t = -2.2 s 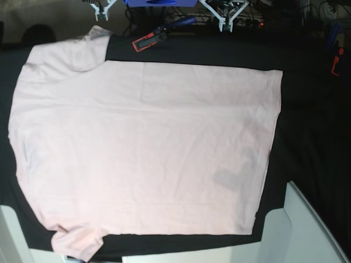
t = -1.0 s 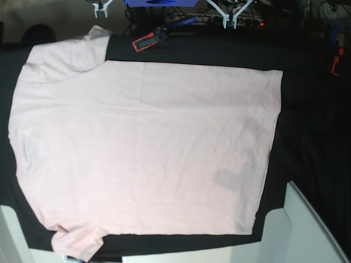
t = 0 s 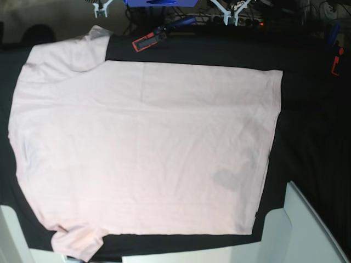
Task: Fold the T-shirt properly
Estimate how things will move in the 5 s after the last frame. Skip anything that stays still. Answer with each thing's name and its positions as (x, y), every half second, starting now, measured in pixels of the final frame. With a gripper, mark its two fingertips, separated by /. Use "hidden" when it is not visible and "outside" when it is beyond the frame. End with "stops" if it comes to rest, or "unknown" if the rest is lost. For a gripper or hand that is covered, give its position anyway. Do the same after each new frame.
robot's left gripper: (227, 1)/outside outside (238, 1)/(238, 1) outside outside (242, 4)/(242, 4) (243, 7)/(243, 7) outside outside outside outside

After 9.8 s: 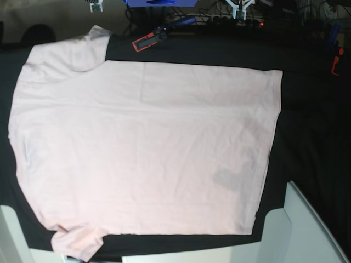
robot's left gripper: outside (242, 14)/(230, 12) (250, 18)/(236, 16) (237, 3)/(225, 2) outside stops
robot's right gripper: outside outside outside outside (95, 2)/(95, 2) (93, 6)/(93, 6) (90, 28)/(89, 28) (117, 52)/(117, 53) (120, 50)/(119, 50) (106, 15)/(105, 16) outside

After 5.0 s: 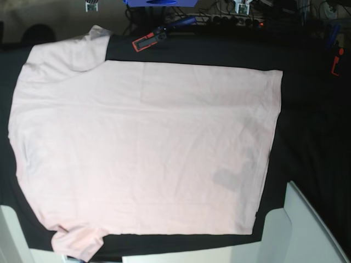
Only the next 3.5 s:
robot's left gripper: outside outside (285, 27)/(262, 26) (294, 63)/(269, 60) (292, 49)/(268, 46) outside (227, 2)/outside (229, 6)/(209, 0)

